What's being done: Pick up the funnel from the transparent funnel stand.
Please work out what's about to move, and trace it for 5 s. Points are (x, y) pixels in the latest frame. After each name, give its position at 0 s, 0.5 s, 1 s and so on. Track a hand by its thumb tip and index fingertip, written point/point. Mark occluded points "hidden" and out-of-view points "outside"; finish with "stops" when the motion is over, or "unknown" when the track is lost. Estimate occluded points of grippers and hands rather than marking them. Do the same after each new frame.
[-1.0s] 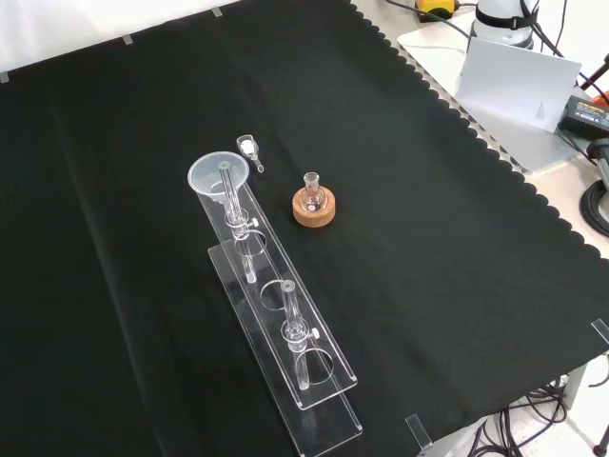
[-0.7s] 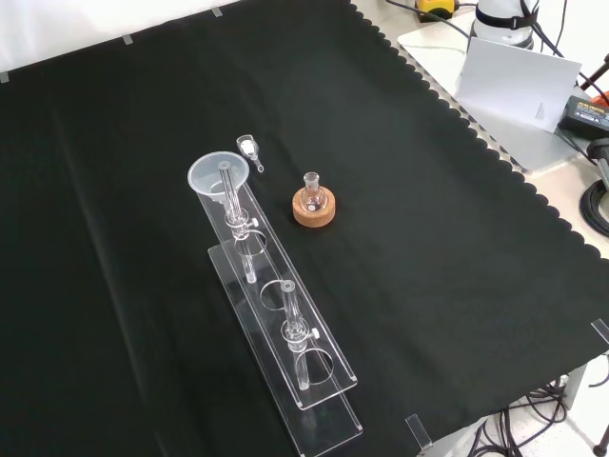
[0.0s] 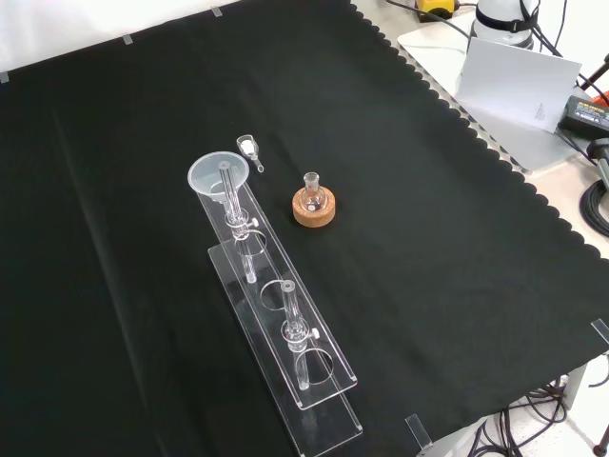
five-fingered robot hand: outside outside (362, 25)/(244, 2) (356, 74)/(238, 51) (324, 119)/(209, 97) (289, 154)/(177, 133) (281, 173)/(173, 157) (284, 189)/(177, 176) (279, 199)/(176, 189) (275, 201)/(179, 192) (269, 199)/(179, 192)

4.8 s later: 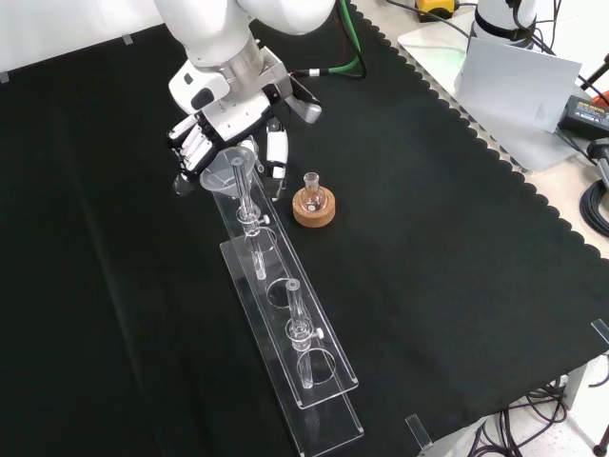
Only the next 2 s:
translucent plastic funnel: (228, 172) (230, 173) (232, 171) (234, 166) (235, 162)
five-fingered robot hand: (272, 200)/(184, 193) (265, 199)/(171, 189) (261, 195)/(174, 186) (259, 191)/(188, 183) (257, 187)/(203, 180)

